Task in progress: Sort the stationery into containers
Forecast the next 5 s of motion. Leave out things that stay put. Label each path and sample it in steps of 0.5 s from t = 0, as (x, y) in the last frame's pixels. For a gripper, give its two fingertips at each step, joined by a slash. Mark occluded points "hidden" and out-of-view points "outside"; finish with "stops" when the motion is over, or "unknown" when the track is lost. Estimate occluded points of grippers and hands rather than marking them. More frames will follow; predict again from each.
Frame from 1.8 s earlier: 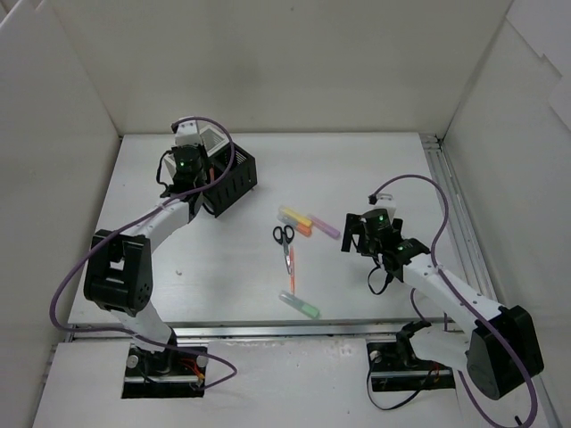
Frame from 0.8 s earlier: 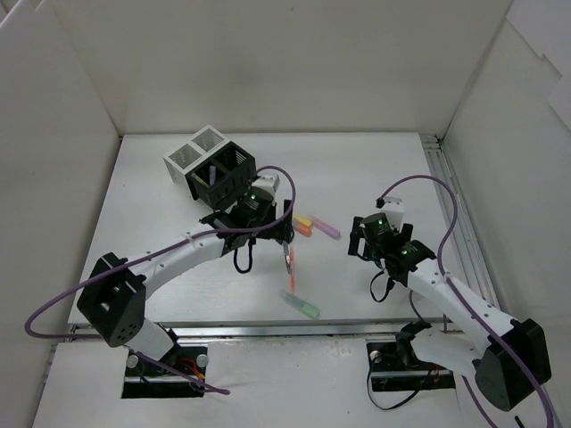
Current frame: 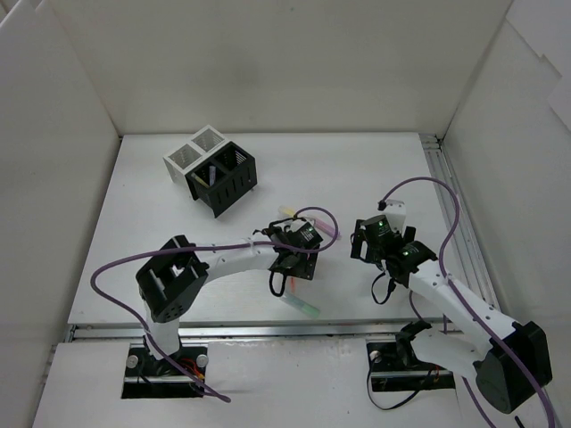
thin orange pen: (292, 270) (294, 270) hidden hidden hidden (204, 159) (205, 162) (205, 168) stops
robot's left gripper: (287, 272)/(305, 276) (297, 279)/(301, 280) (301, 271)/(301, 272) (290, 214)/(291, 214) (200, 154)/(201, 154) (205, 165)/(205, 165) (197, 175)/(221, 170) (186, 199)/(216, 195) (174, 172)/(203, 165) (199, 158)/(213, 156) (201, 158)/(202, 158)
robot's right gripper: (361, 248)/(392, 253) (360, 249)/(391, 255) (360, 249)/(391, 255) (364, 245)/(395, 252) (367, 245)/(398, 252) (367, 242)/(398, 248) (364, 239)/(395, 244) (338, 241)/(368, 238) (322, 231)/(350, 226) (331, 229)/(361, 226) (335, 231)/(365, 229)

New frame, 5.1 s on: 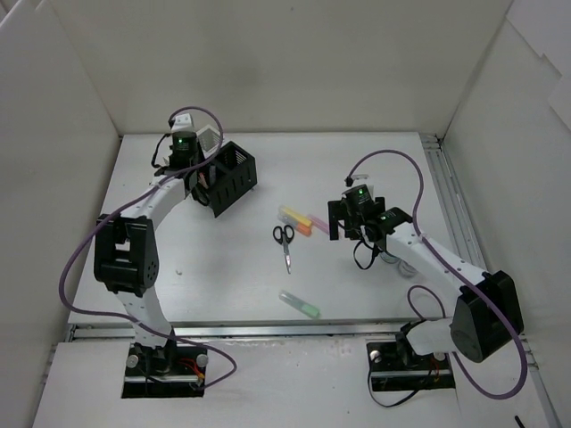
purple highlighter: (324, 226) (324, 226) (324, 226) (324, 226) (324, 226) (325, 228) hidden hidden (253, 150) (248, 158) hidden
robot's left gripper: (200, 160)/(201, 160) (205, 166)/(206, 166) (196, 175)/(217, 170) (172, 164)/(204, 156) (168, 228)/(199, 219) (171, 223)/(203, 218) (165, 225)/(197, 218) (149, 251)/(180, 237) (152, 256)/(182, 242) stops
robot's right gripper: (336, 232)/(366, 230) (337, 234)/(368, 232) (334, 232)/(365, 229) (315, 234)/(338, 218) (313, 236)/(329, 221) (328, 235)/(331, 233) (328, 203)/(331, 199) (286, 144)/(287, 139) (263, 145)/(262, 140) (255, 156)/(253, 152) (253, 159)/(249, 149)

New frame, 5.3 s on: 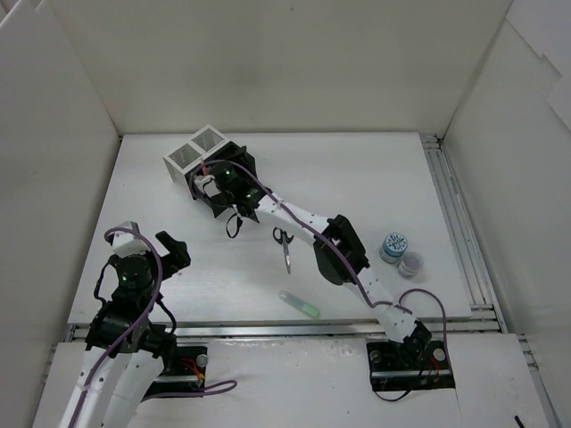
green highlighter: (300, 305) (300, 305) (300, 305) (300, 305) hidden hidden hidden hidden (229, 144) (229, 146) hidden
robot's left gripper: (153, 258)/(183, 244) (162, 256)/(191, 244) (218, 246)/(243, 255) (292, 286)/(301, 316) (299, 291)/(304, 319) (311, 303)/(311, 308) (296, 264)/(298, 268) (235, 149)/(239, 151) (231, 129)/(235, 131) (226, 143)/(241, 147) (215, 136)/(239, 143)
robot's right gripper: (248, 161)/(242, 148) (249, 145)/(260, 115) (326, 203)/(358, 194) (358, 215)/(388, 220) (358, 222)/(386, 228) (359, 222)/(387, 229) (360, 222)/(388, 229) (359, 221)/(386, 227) (358, 219)/(385, 224) (348, 226)/(376, 227) (332, 223)/(360, 217)

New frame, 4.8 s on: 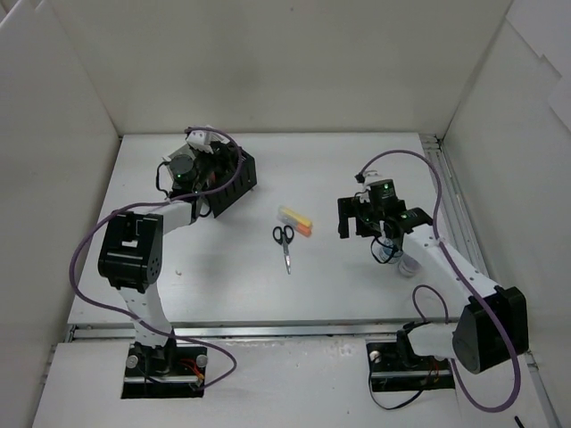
yellow highlighter: (296, 216) (296, 216) (296, 216) hidden (280, 211) (280, 211) (282, 212) hidden (259, 143) (254, 148) (250, 153)
robot's left gripper: (222, 143)/(239, 147) (200, 142)/(229, 150) (187, 225)/(216, 228) (182, 231)/(211, 233) (180, 231)/(210, 234) (180, 235)/(210, 238) (180, 236)/(210, 240) (170, 242)/(201, 241) (159, 250)/(189, 244) stops
robot's right gripper: (339, 230)/(368, 226) (312, 217)/(338, 206) (299, 218)/(322, 204) (299, 221)/(310, 212) (298, 220)/(300, 219) (287, 221)/(297, 208) (284, 217)/(286, 213) (287, 188)/(288, 183) (271, 140)/(271, 135) (255, 145)/(254, 140) (249, 151)/(247, 147)

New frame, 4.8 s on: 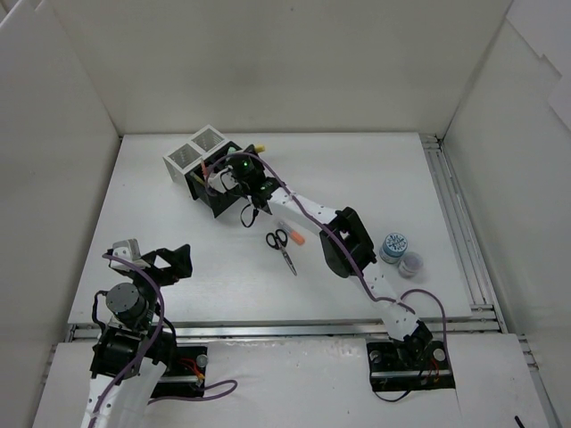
yellow highlighter: (250, 153) hidden hidden hidden (231, 165) (231, 165) (231, 165) (231, 165) hidden hidden hidden
orange highlighter: (289, 231) (289, 231) (289, 231) (289, 231) (289, 231) (289, 231) (291, 231) hidden hidden (260, 152) (255, 154)
robot's left gripper: (156, 252)/(186, 245) (156, 252)/(186, 245) (156, 252)/(186, 245) (159, 251)/(188, 246) (166, 251)/(195, 248) (174, 247)/(203, 246) (176, 246)/(204, 246) (176, 246)/(204, 245) (162, 251)/(192, 245) (145, 259)/(175, 247) (142, 261)/(171, 247)
robot's right gripper: (252, 151)/(249, 147) (248, 151)/(244, 146) (247, 154)/(239, 144) (253, 141)/(245, 124) (297, 173)/(315, 148) (304, 247)/(325, 231) (293, 250)/(310, 239) (294, 237)/(298, 235) (287, 185)/(289, 180) (271, 149)/(269, 145) (260, 150)/(257, 146)

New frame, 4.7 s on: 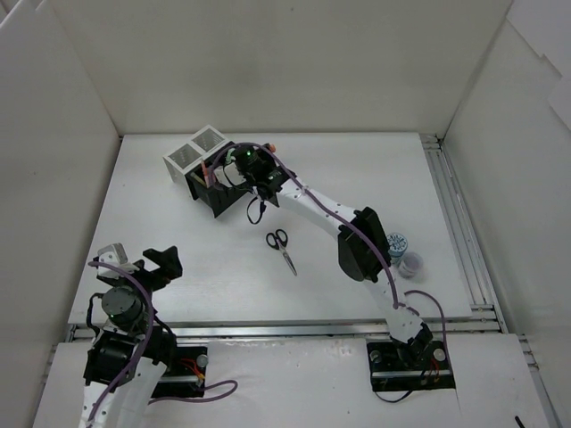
orange highlighter: (260, 152) (252, 155) (245, 158) hidden hidden (235, 159) (235, 159) hidden hidden (235, 157) (235, 157)
robot's left gripper: (143, 260)/(173, 247) (142, 261)/(171, 247) (142, 261)/(171, 247) (144, 260)/(173, 248) (148, 259)/(177, 247) (156, 255)/(186, 246) (157, 255)/(186, 246) (157, 255)/(187, 246) (159, 254)/(189, 246) (176, 246)/(205, 245) (226, 244)/(251, 249)
robot's right gripper: (267, 151)/(265, 146) (257, 148)/(255, 144) (253, 156)/(247, 146) (252, 152)/(243, 135) (267, 136)/(267, 111) (272, 133)/(296, 113) (254, 150)/(276, 132) (240, 152)/(260, 132) (242, 152)/(262, 132) (272, 137)/(299, 122) (353, 179)/(388, 179)

